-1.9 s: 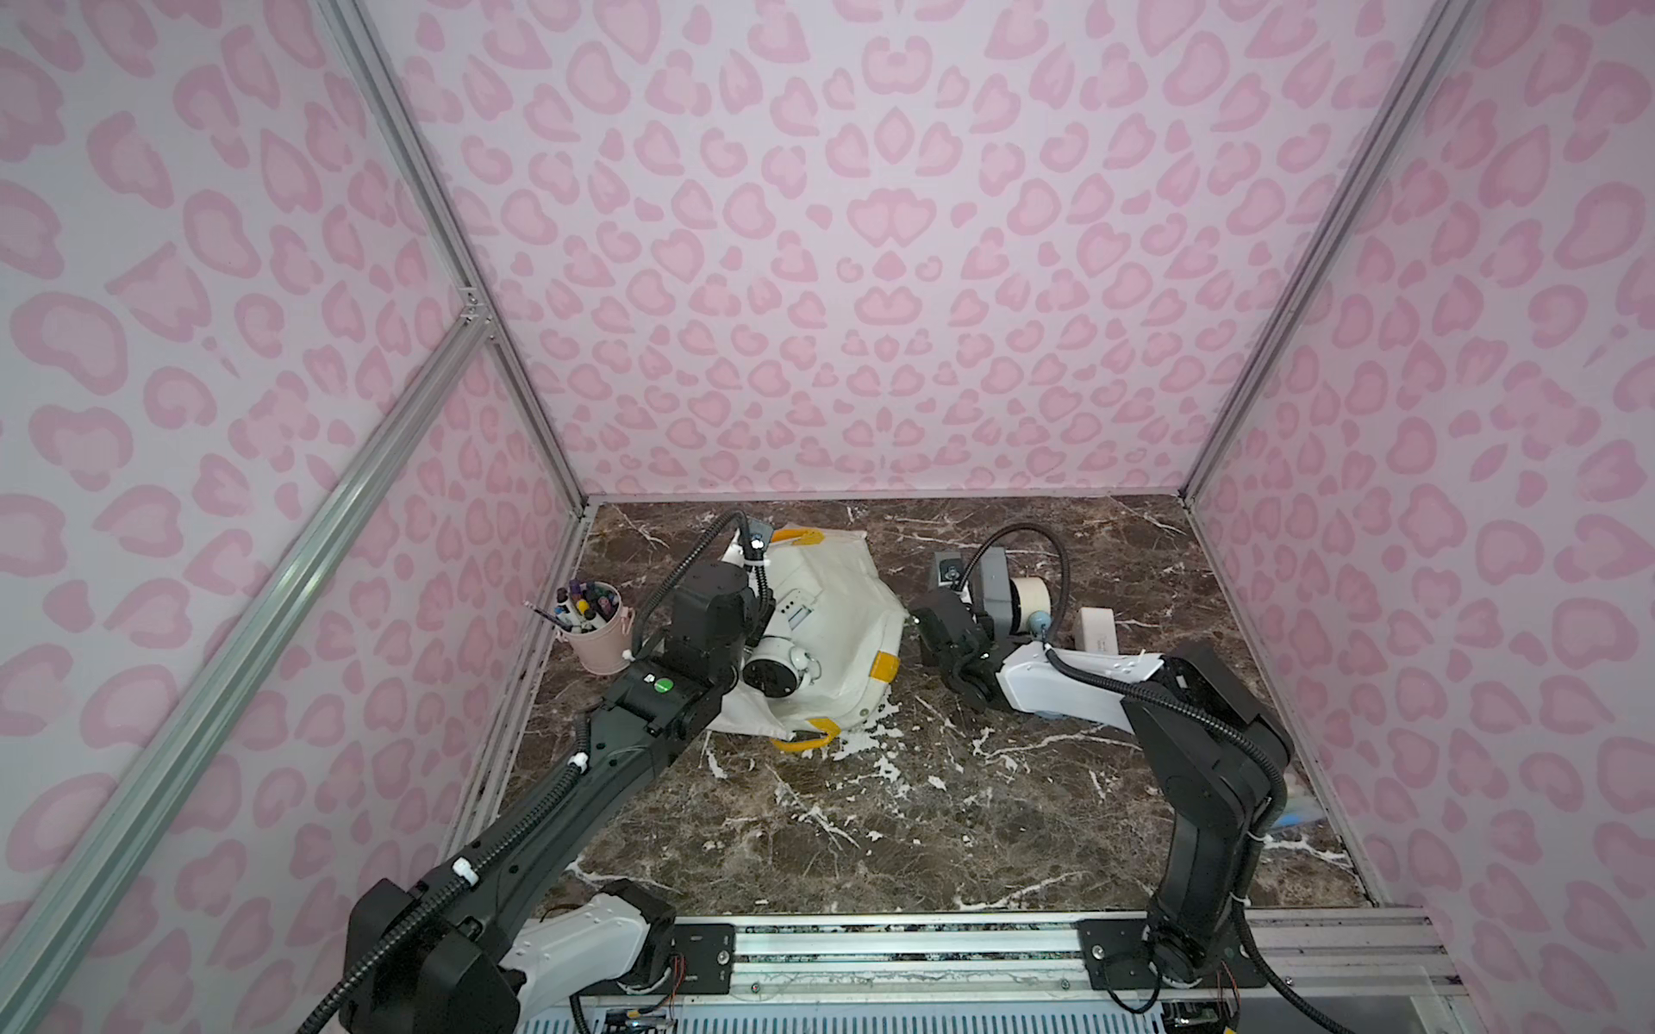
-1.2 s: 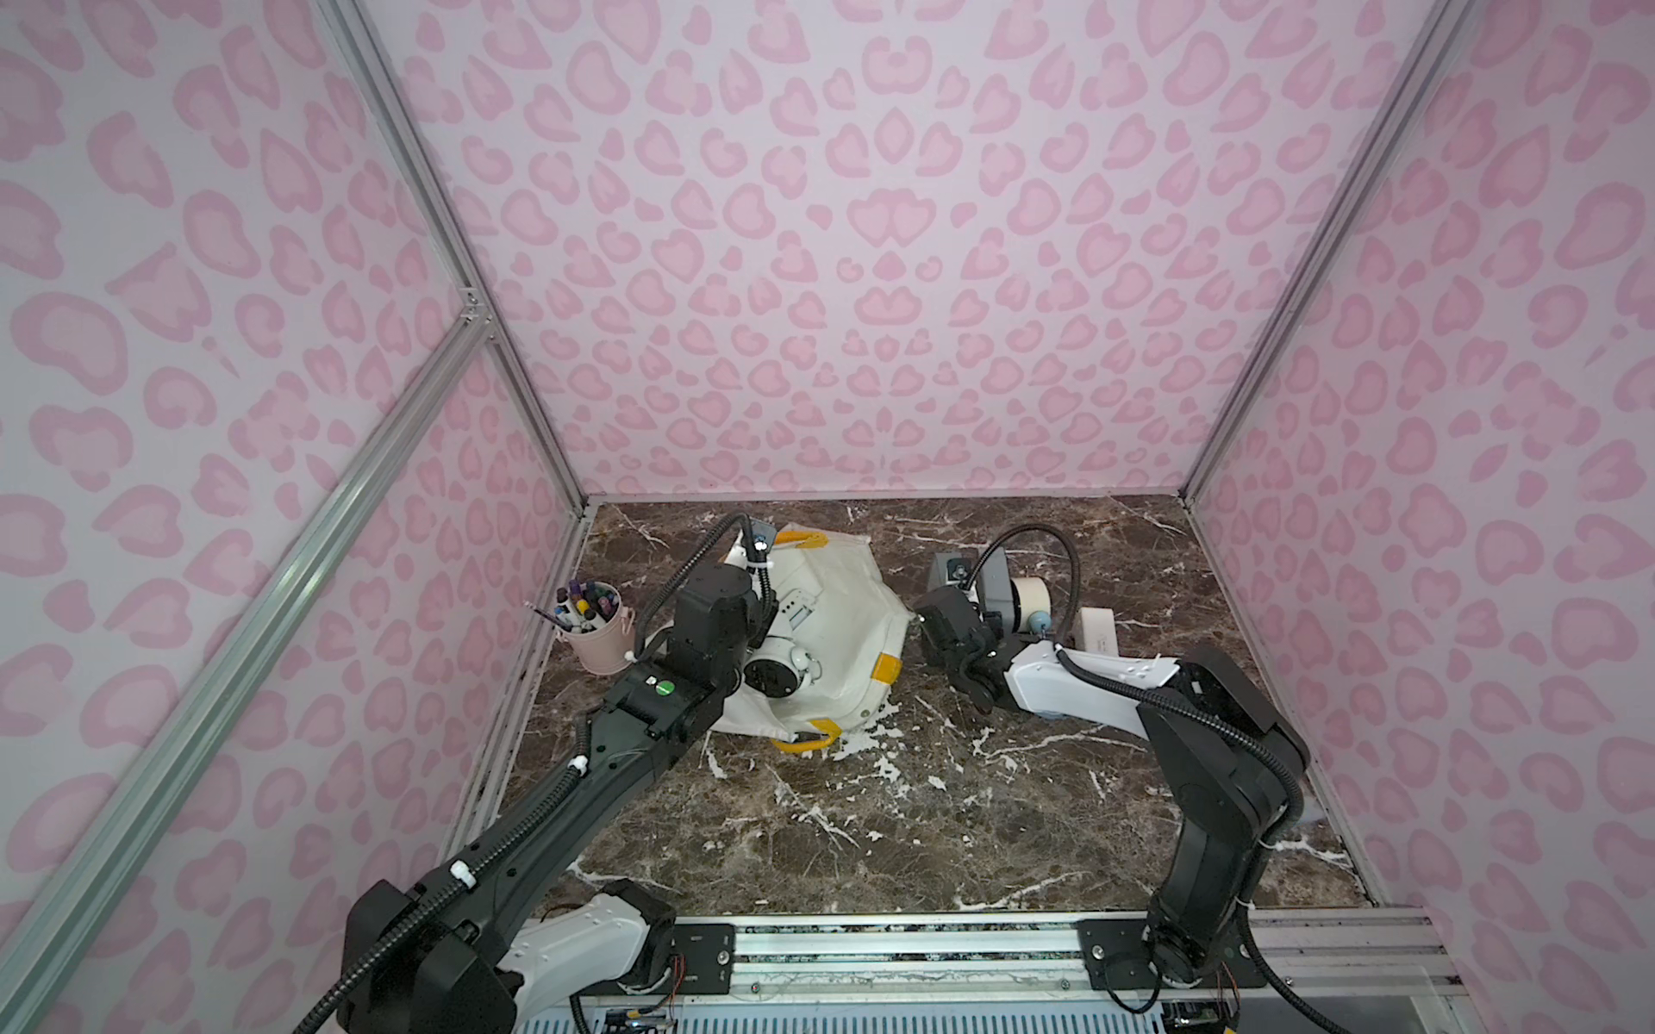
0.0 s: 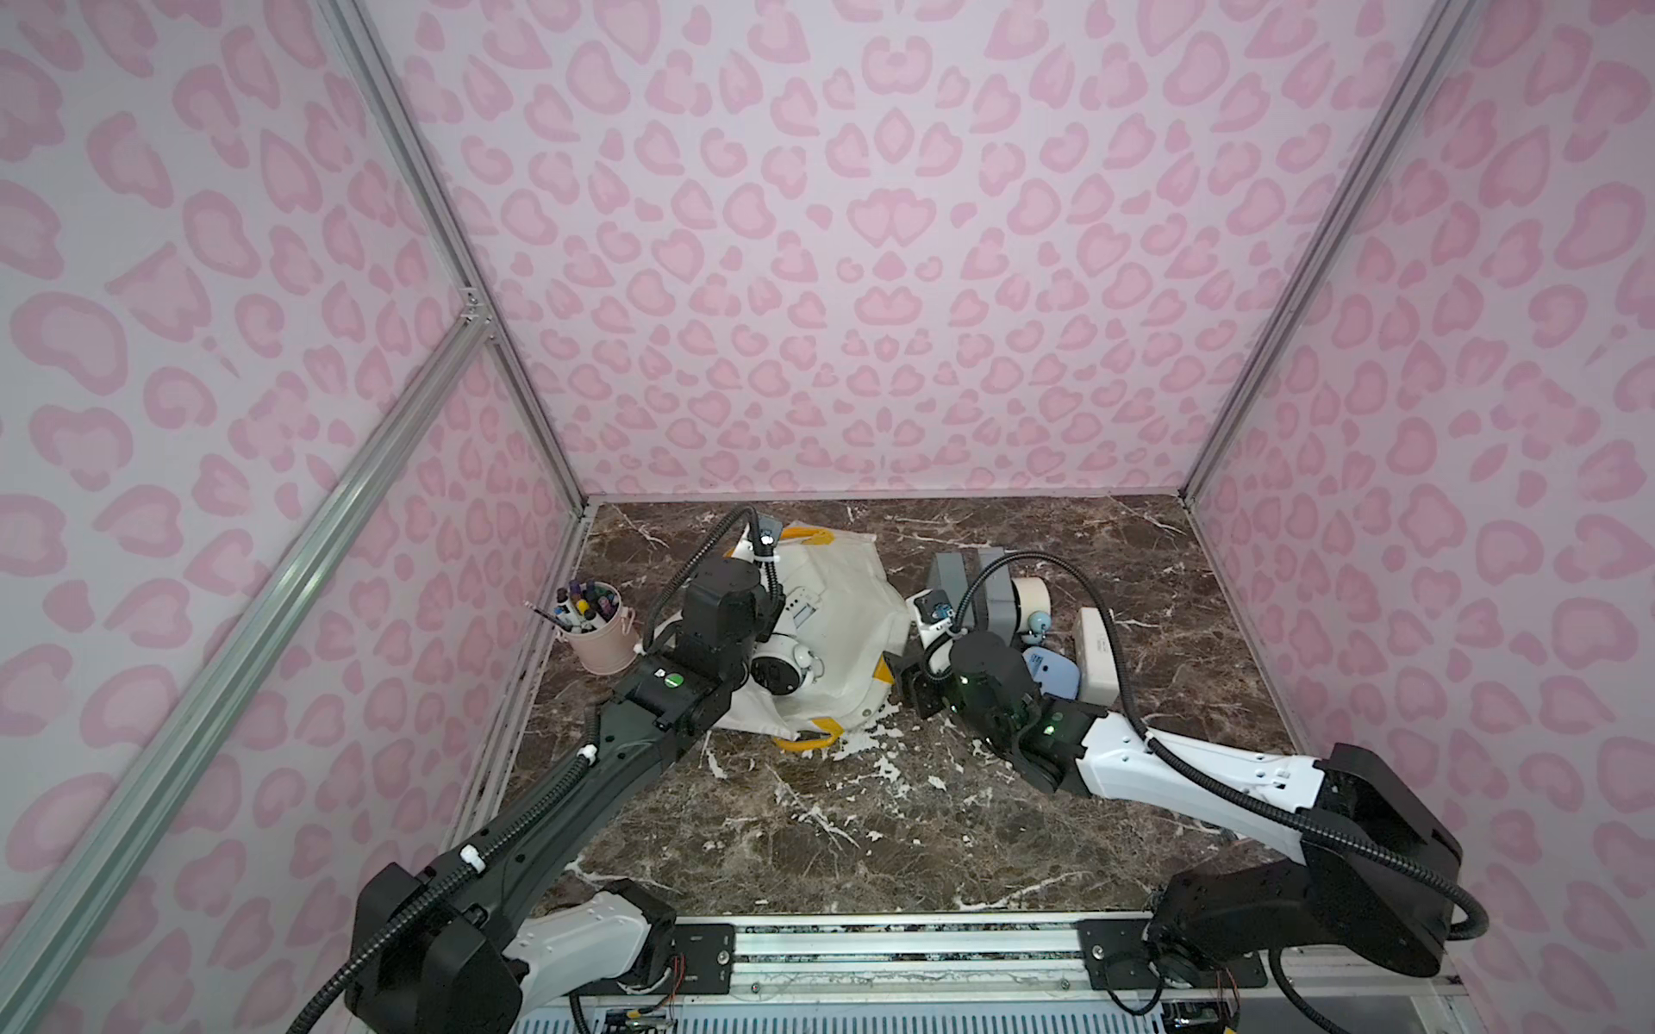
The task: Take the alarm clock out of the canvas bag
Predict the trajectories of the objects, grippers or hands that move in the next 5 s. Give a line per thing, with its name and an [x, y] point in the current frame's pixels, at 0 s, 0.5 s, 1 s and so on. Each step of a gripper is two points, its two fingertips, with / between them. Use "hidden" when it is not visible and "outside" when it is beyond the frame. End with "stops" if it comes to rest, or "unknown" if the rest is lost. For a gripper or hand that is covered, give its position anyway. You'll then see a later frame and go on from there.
round white alarm clock: [781, 664] [791, 659] [800, 663] [804, 664] [807, 664] [807, 664] [807, 664] [807, 665] [807, 667] [818, 668] [834, 670]
robot's left gripper: [742, 560]/[747, 562] [757, 552]/[761, 554] [778, 546]/[783, 547] [787, 572]/[792, 573] [802, 585]/[806, 587] stops
robot's right gripper: [886, 654]/[928, 632] [830, 699]/[861, 667] [792, 726]/[820, 689] [837, 687]/[870, 657] [835, 683]/[863, 656] [833, 679]/[855, 657] [825, 686]/[836, 672] [824, 680]/[829, 675] [828, 679]/[829, 678] [841, 685]/[841, 684] [858, 688]/[859, 687]

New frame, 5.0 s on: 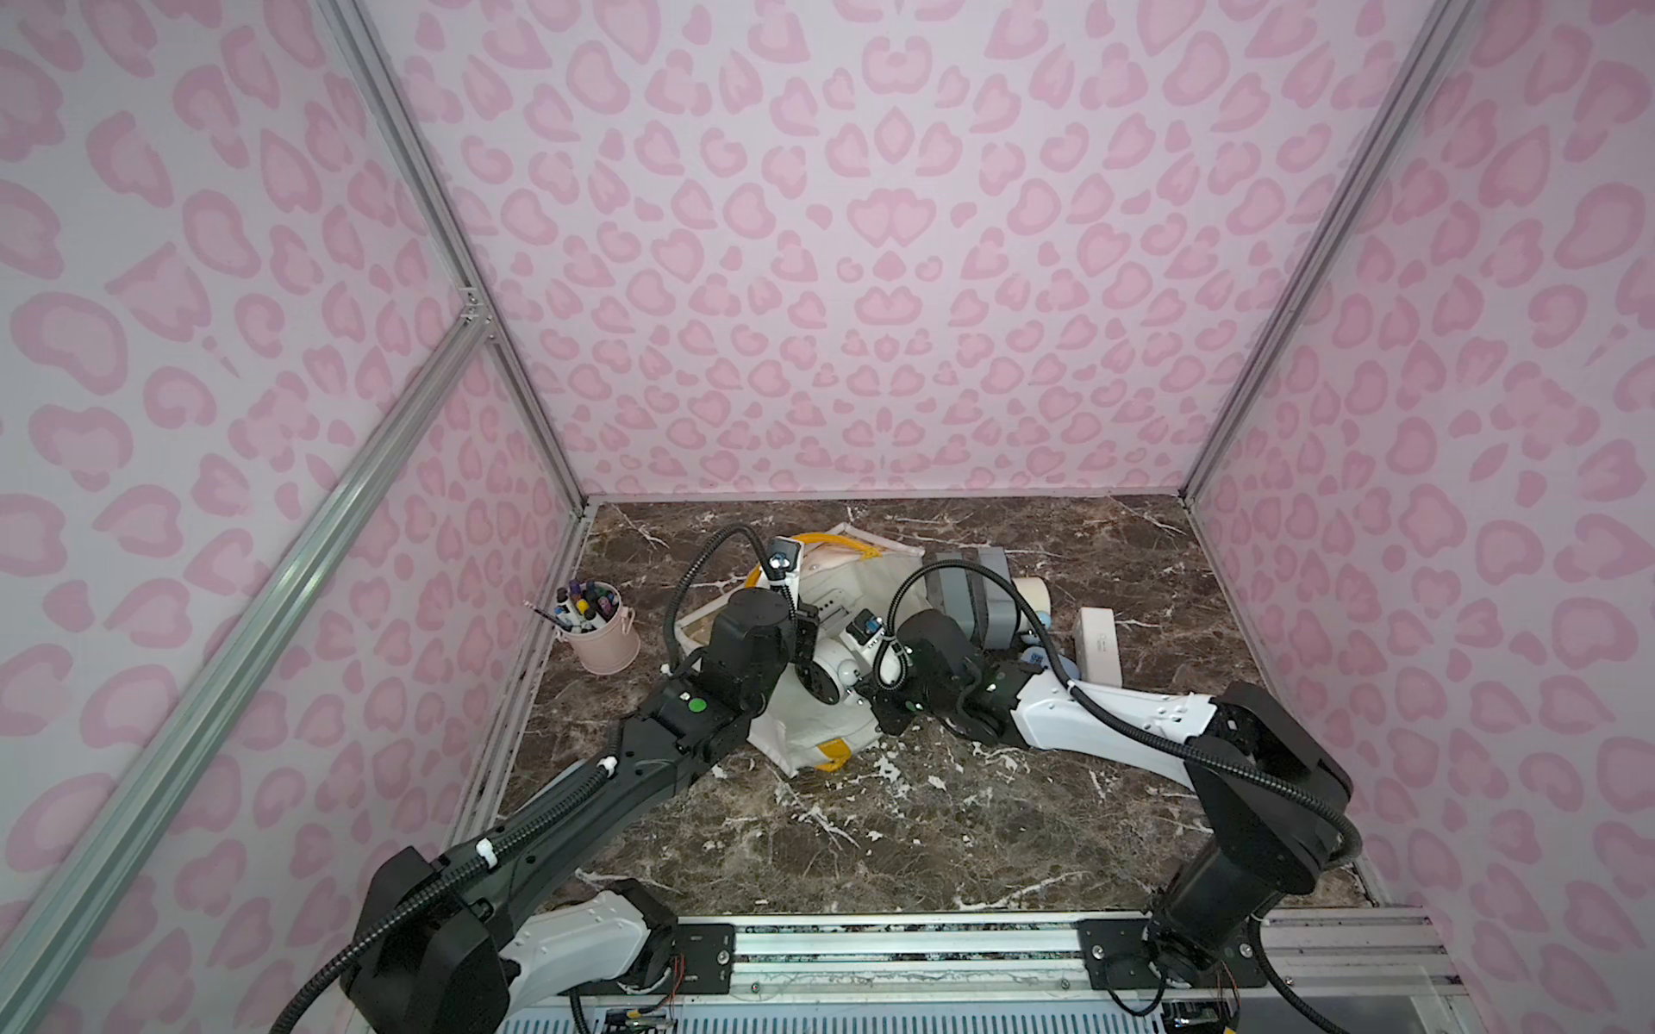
round white alarm clock: [833, 670] [856, 670] [889, 672] [950, 675] [995, 684] stops
robot's right gripper: [856, 687]/[857, 686] [881, 690]/[882, 689] [916, 693]/[917, 692] [975, 703]/[976, 702] [1015, 715]/[1017, 714] [999, 712]/[1001, 711] [1005, 715]/[1007, 715] [1003, 712]/[1005, 712] [999, 715]/[1008, 713] [993, 716]/[1016, 712] [991, 701]/[1036, 692]

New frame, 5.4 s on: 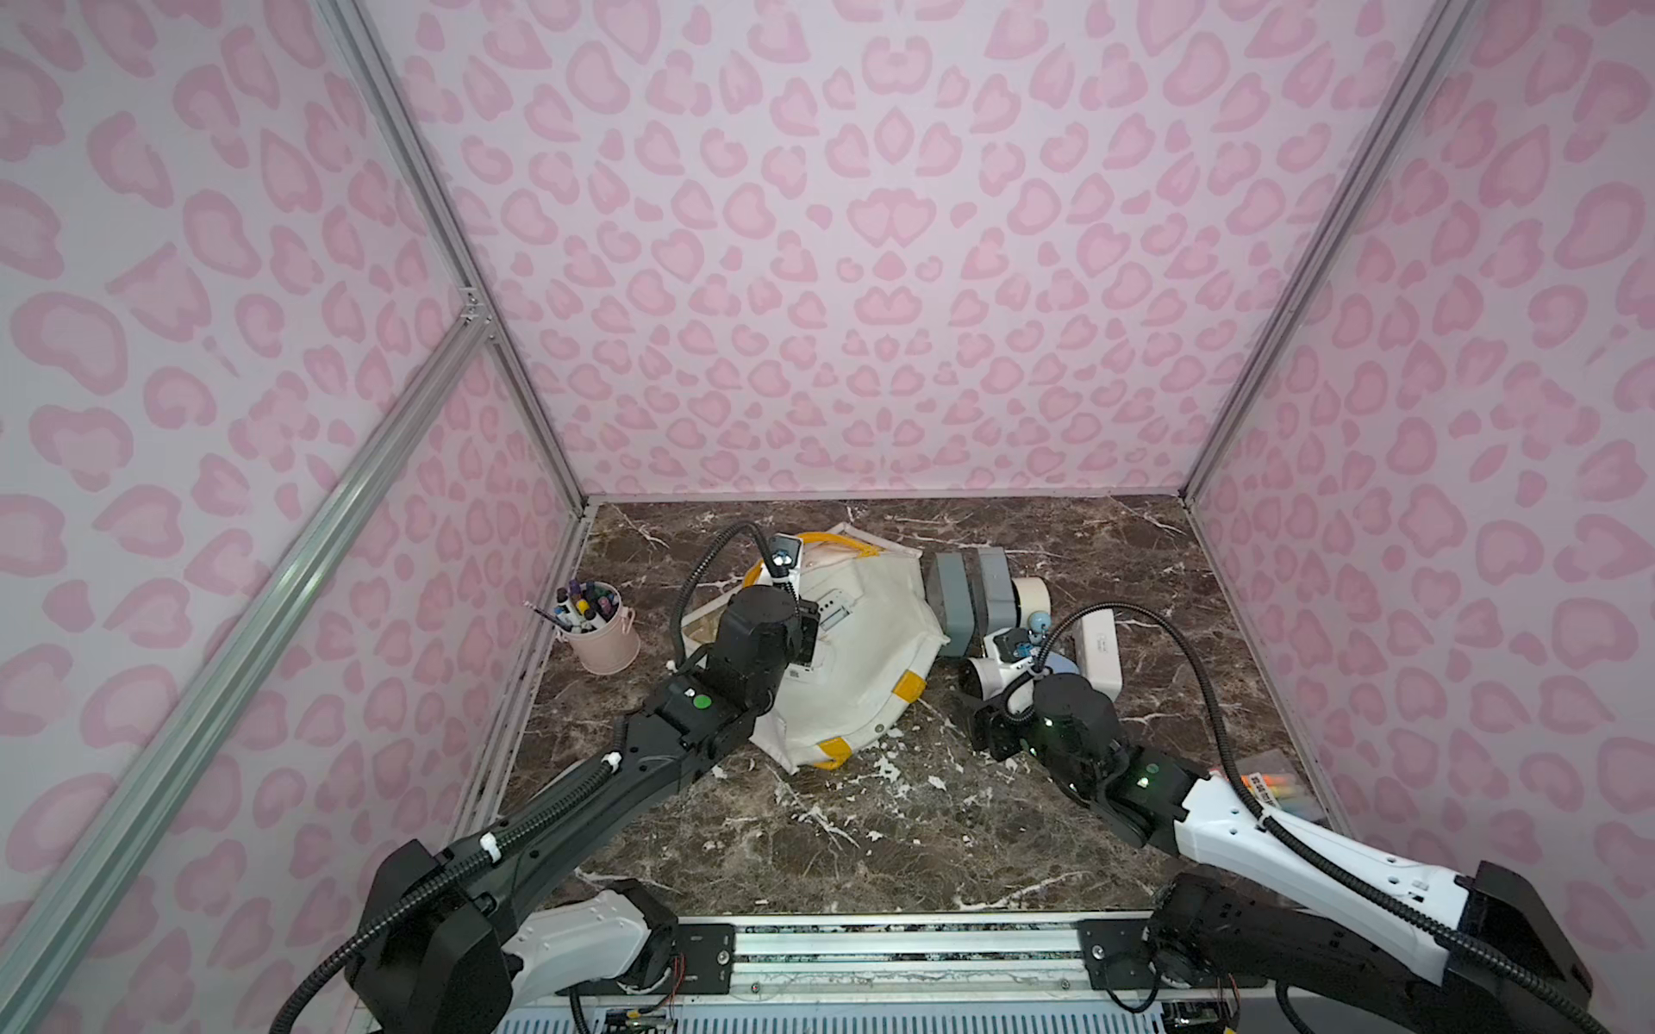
robot's left gripper: [787, 583]/[792, 584] [798, 582]/[802, 583] [805, 584]/[809, 585] [818, 589]/[822, 591] stops
robot's right gripper: [954, 695]/[1001, 672] [860, 714]/[898, 677] [819, 705]/[851, 668] [814, 697]/[840, 656] [815, 690]/[841, 644] [810, 682]/[831, 643] [819, 708]/[836, 678] [815, 691]/[844, 652] [794, 688]/[824, 646] [795, 680]/[817, 651] [812, 692]/[831, 666]

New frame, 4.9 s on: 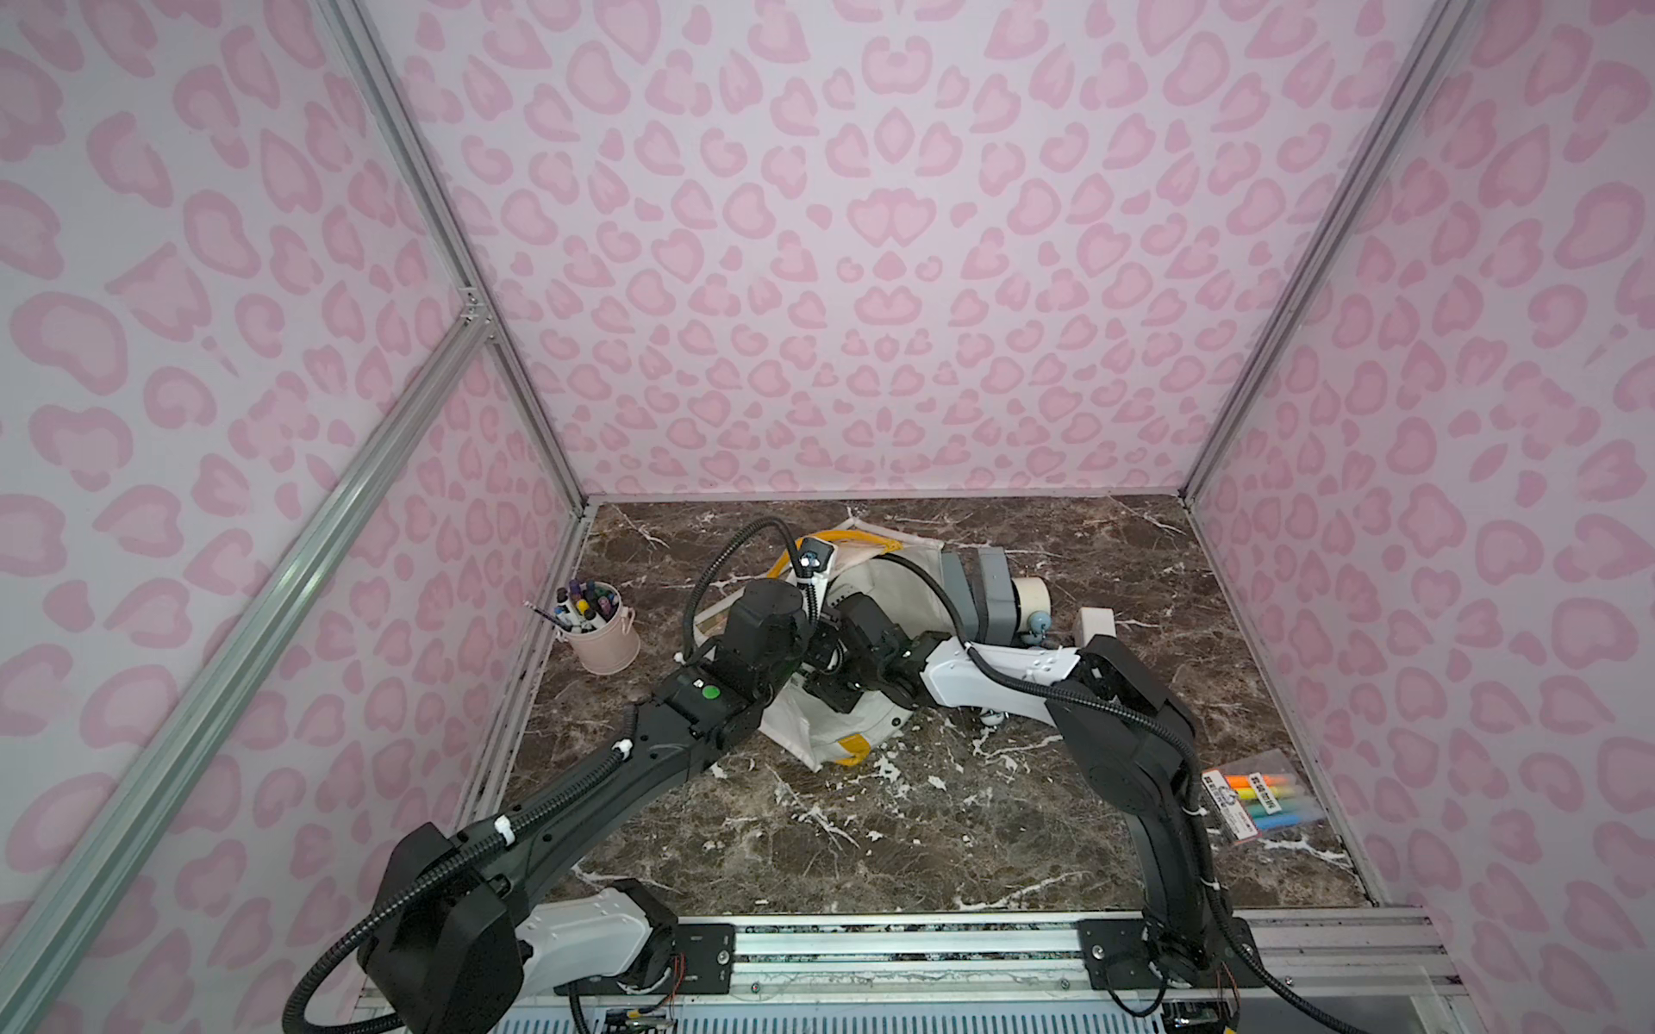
cream canvas bag with yellow handles: [830, 638] [830, 638] [830, 638] [829, 637] [819, 634] [803, 630] [787, 626] stops
small rectangular white clock: hidden [838, 682] [846, 681] [860, 680] [879, 685] [899, 694] [919, 704] stops
robot's left gripper: [821, 590]/[825, 592] [814, 590]/[818, 592] [810, 590]/[815, 591] [804, 589]/[808, 590] [795, 584]/[799, 586] [780, 587]/[784, 588] [753, 595]/[757, 596] [745, 600]/[749, 601] [753, 602]/[758, 603] [759, 602]/[764, 603] [775, 602]/[780, 603]
robot's right gripper: [807, 688]/[825, 662] [836, 707]/[854, 680] [852, 711]/[872, 684] [863, 704]/[884, 677] [880, 706]/[902, 680] [905, 713]/[930, 687] [926, 731]/[951, 707] [930, 730]/[957, 708] [928, 723]/[958, 702] [923, 708]/[965, 681] [851, 715]/[885, 680]

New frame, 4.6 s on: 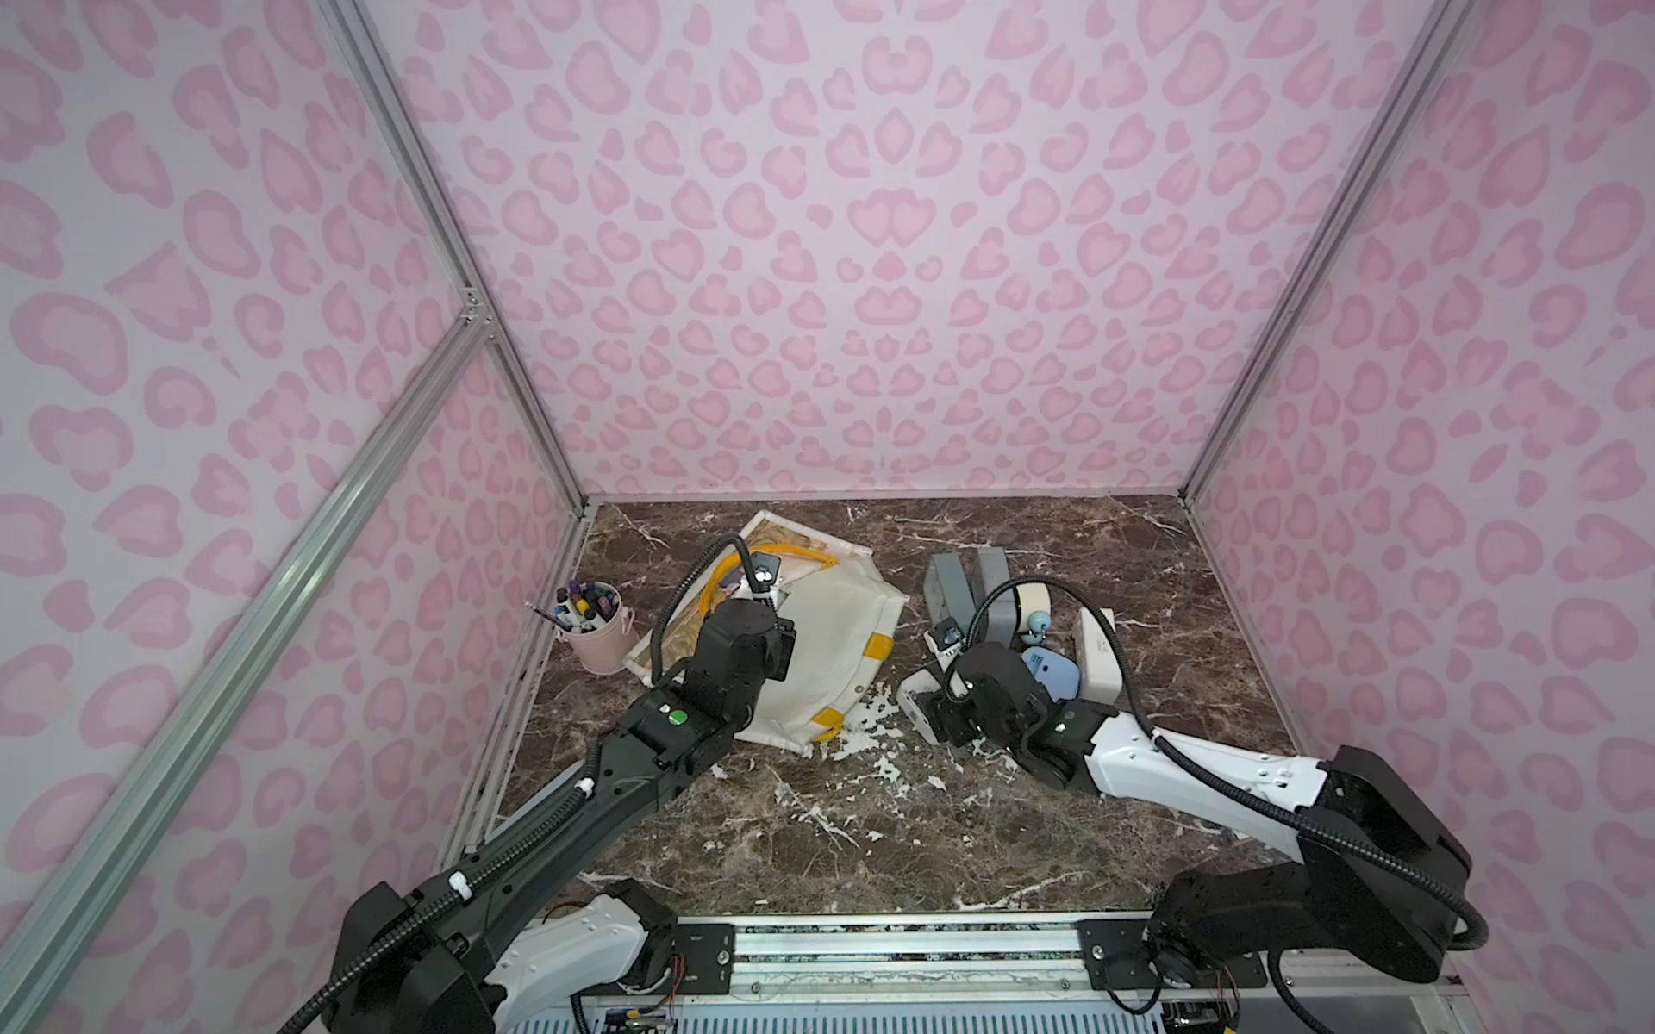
robot's left gripper: [760, 602]/[765, 603] [778, 601]/[783, 603] [782, 596]/[786, 598] [776, 599]/[781, 600] [783, 607]/[788, 608] [793, 612]/[797, 613] [804, 616]/[808, 617] [816, 615]/[820, 617] [804, 623]/[808, 624] [805, 620]/[809, 622] [798, 604]/[803, 606]
robot's right gripper: [921, 698]/[964, 671] [833, 725]/[864, 688] [771, 760]/[796, 713] [770, 751]/[797, 704] [806, 685]/[843, 653] [795, 685]/[830, 659] [768, 689]/[803, 660] [784, 679]/[808, 662] [810, 690]/[823, 680] [771, 696]/[809, 660] [738, 689]/[773, 649]

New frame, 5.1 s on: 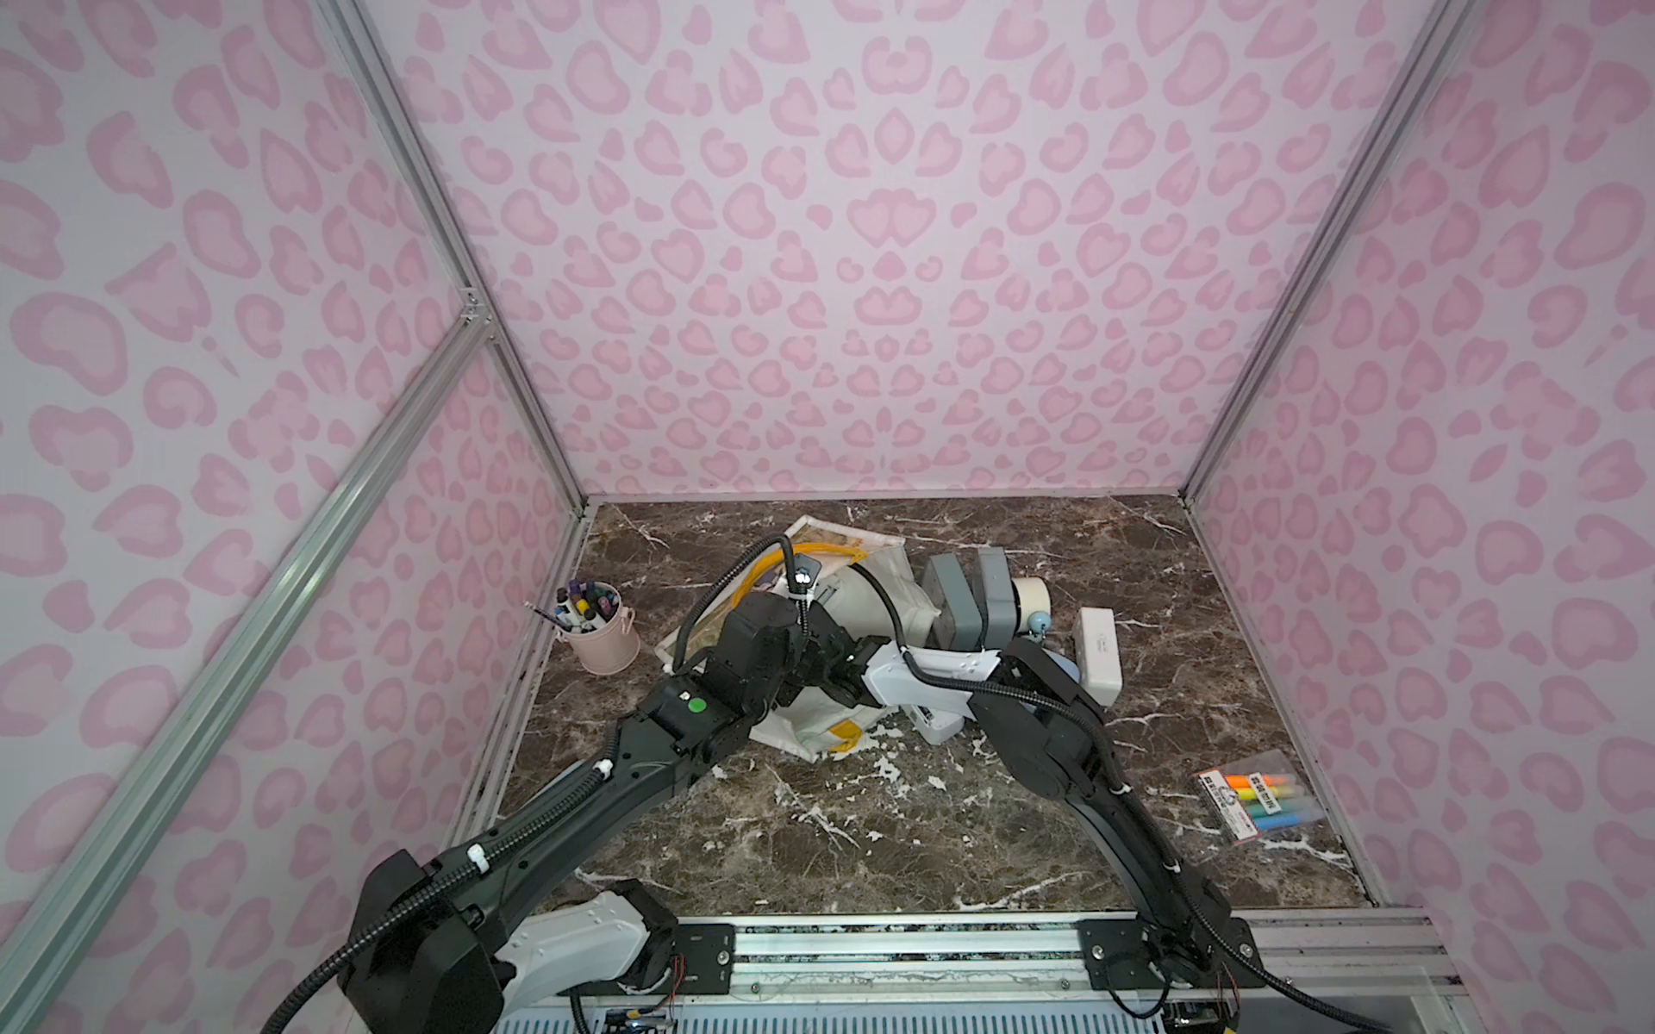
cream canvas bag with yellow handles: [804, 636] [806, 637] [809, 638] [809, 637] [813, 633] [823, 627] [823, 615] [820, 611] stops
robot's left gripper: [796, 607]/[800, 609] [807, 610]/[811, 612] [805, 619]/[809, 621] [803, 620]/[807, 623] [824, 623]/[828, 625] [842, 619]/[846, 621] [848, 611]/[851, 614] [841, 610]/[844, 612] [836, 610]/[840, 613] [810, 599]/[814, 602] [795, 592]/[799, 594]
robot's right gripper: [736, 690]/[769, 650] [759, 684]/[776, 664] [806, 694]/[822, 674] [805, 667]/[839, 641] [800, 619]/[848, 597] [786, 587]/[834, 592] [768, 578]/[813, 586] [778, 582]/[802, 586] [789, 595]/[816, 597] [813, 592]/[840, 594] [845, 594]/[871, 597]

